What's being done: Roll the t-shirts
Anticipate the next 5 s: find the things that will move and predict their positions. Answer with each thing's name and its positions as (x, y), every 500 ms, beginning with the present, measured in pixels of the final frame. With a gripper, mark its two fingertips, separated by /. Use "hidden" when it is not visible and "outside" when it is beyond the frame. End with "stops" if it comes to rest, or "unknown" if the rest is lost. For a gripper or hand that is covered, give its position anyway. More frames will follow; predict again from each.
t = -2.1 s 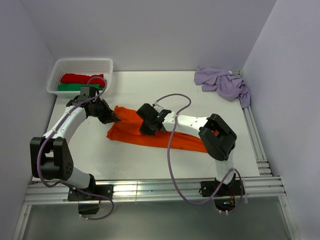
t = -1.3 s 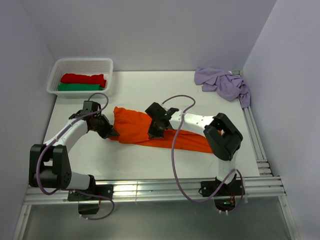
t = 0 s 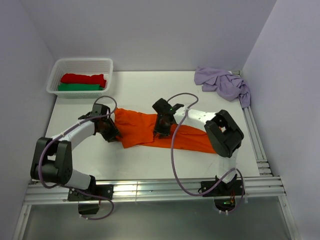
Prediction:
orange t-shirt: (166, 131) (166, 131) (168, 130) (171, 127) (163, 126) (159, 123) (159, 123) (159, 126) (159, 130) stops
robot's left gripper: (118, 139)/(122, 136) (115, 144)/(123, 137) (122, 135)/(126, 132) (129, 114)/(129, 114) (140, 92)/(140, 92) (139, 90)/(145, 88) (123, 94)/(132, 91) (132, 125)/(140, 122) (139, 152)/(148, 149) (140, 157)/(148, 153) (140, 106)/(147, 101)
robot's right gripper: (155, 136)/(159, 137) (193, 118)/(194, 118) (210, 126)/(210, 126) (208, 137)/(208, 137) (179, 158)/(179, 158) (161, 154)/(166, 155) (178, 144)/(186, 146) (180, 153)/(185, 154) (176, 170)/(178, 170) (175, 153)/(175, 153) (165, 158)/(165, 158)

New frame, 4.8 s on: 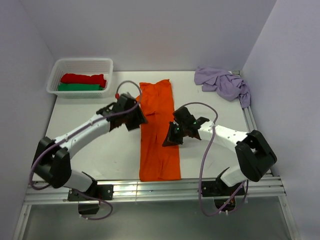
orange t-shirt: (159, 131) (159, 131) (159, 128) (159, 125) stops
robot's left gripper: (140, 127)/(148, 122) (148, 97)/(154, 93) (153, 100)/(158, 97) (155, 93)/(160, 90) (155, 93)/(160, 90) (154, 92)/(159, 89) (154, 92)/(159, 89) (154, 92)/(159, 90) (154, 92)/(159, 89) (150, 92)/(159, 87) (134, 93)/(145, 85)
robot's right gripper: (163, 145)/(163, 145) (162, 164)/(162, 164) (160, 165)/(160, 165) (163, 179)/(163, 179) (155, 162)/(162, 162) (162, 167)/(165, 167) (157, 167)/(163, 167) (158, 167)/(158, 167) (158, 172)/(162, 170) (164, 163)/(171, 163) (178, 164)/(183, 165)

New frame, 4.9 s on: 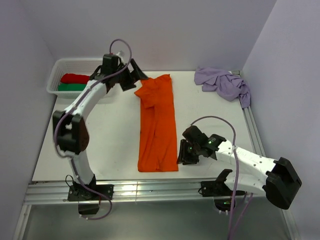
orange t-shirt: (158, 124) (158, 124) (158, 124) (158, 124) (158, 124) (158, 124) (158, 121) (158, 115) (158, 113) stops
robot's left gripper: (136, 86)/(148, 78) (128, 156)/(140, 149) (134, 166)/(143, 162) (140, 168)/(146, 165) (144, 169)/(144, 169) (146, 165)/(146, 165) (149, 157)/(149, 157) (147, 141)/(147, 141) (145, 134)/(145, 134) (145, 131)/(145, 131) (141, 129)/(147, 124)
robot's right gripper: (177, 162)/(182, 163) (175, 164)/(180, 166) (172, 165)/(176, 166) (173, 166)/(177, 167) (177, 168)/(177, 168) (180, 166)/(180, 166) (180, 154)/(180, 154) (180, 139)/(180, 139) (177, 132)/(177, 132) (175, 126)/(175, 126) (171, 121)/(177, 124)

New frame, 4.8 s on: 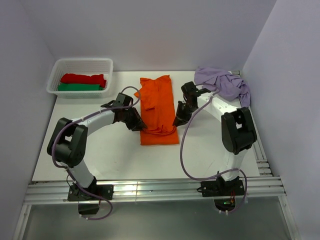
orange t-shirt: (158, 112) (158, 112) (158, 112) (158, 112) (158, 113) (158, 115) (158, 115) (158, 115) (158, 115) (159, 116) (162, 120)
robot's left gripper: (144, 129)/(147, 127) (138, 121)/(145, 115) (138, 146)/(145, 142) (143, 143)/(147, 141) (147, 145)/(147, 145) (135, 145)/(143, 142) (132, 149)/(139, 148) (137, 146)/(144, 145) (143, 146)/(147, 146) (149, 148)/(149, 148) (150, 147)/(150, 147)
robot's right gripper: (174, 125)/(175, 126) (175, 121)/(181, 125) (175, 137)/(181, 140) (174, 140)/(178, 142) (176, 144)/(176, 144) (178, 142)/(184, 145) (177, 145)/(185, 147) (177, 145)/(182, 146) (176, 145)/(178, 145) (178, 147)/(178, 147) (181, 148)/(181, 148)

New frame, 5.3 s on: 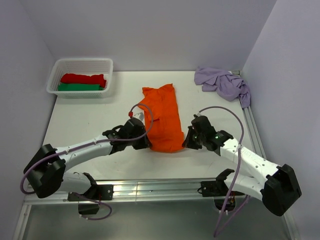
orange t-shirt: (162, 119) (162, 116) (161, 113) (161, 112) (161, 111) (161, 111) (161, 111) stops
robot's left gripper: (151, 145)/(151, 145) (150, 133)/(150, 133) (147, 124)/(147, 124) (147, 118)/(147, 118) (148, 116)/(149, 116) (140, 109)/(150, 103) (156, 120)/(156, 120) (155, 121)/(155, 121) (152, 118)/(152, 118) (158, 124)/(158, 124) (161, 131)/(161, 131)
robot's right gripper: (183, 145)/(183, 145) (183, 132)/(183, 132) (179, 122)/(179, 122) (177, 115)/(177, 115) (178, 115)/(178, 115) (179, 106)/(182, 107) (176, 116)/(176, 116) (174, 116)/(174, 116) (175, 111)/(175, 111) (167, 126)/(167, 126) (170, 127)/(170, 127)

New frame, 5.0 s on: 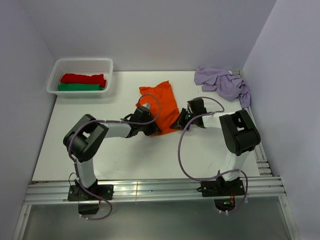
orange t-shirt: (159, 109) (159, 110) (159, 110) (158, 110) (158, 110) (158, 110) (159, 110) (161, 114) (163, 121) stops
robot's left gripper: (161, 131)/(161, 131) (160, 131)/(160, 131) (148, 130)/(150, 130) (136, 138)/(144, 137) (137, 134)/(145, 135) (141, 134)/(148, 135) (147, 133)/(148, 133) (150, 135)/(150, 135) (148, 141)/(148, 141) (153, 138)/(153, 138) (150, 132)/(150, 132)
robot's right gripper: (171, 127)/(171, 127) (184, 124)/(184, 124) (178, 126)/(186, 129) (180, 133)/(188, 135) (175, 129)/(182, 129) (176, 129)/(182, 129) (178, 129)/(179, 129) (179, 132)/(179, 132) (181, 143)/(181, 143) (182, 145)/(182, 145) (184, 135)/(184, 135)

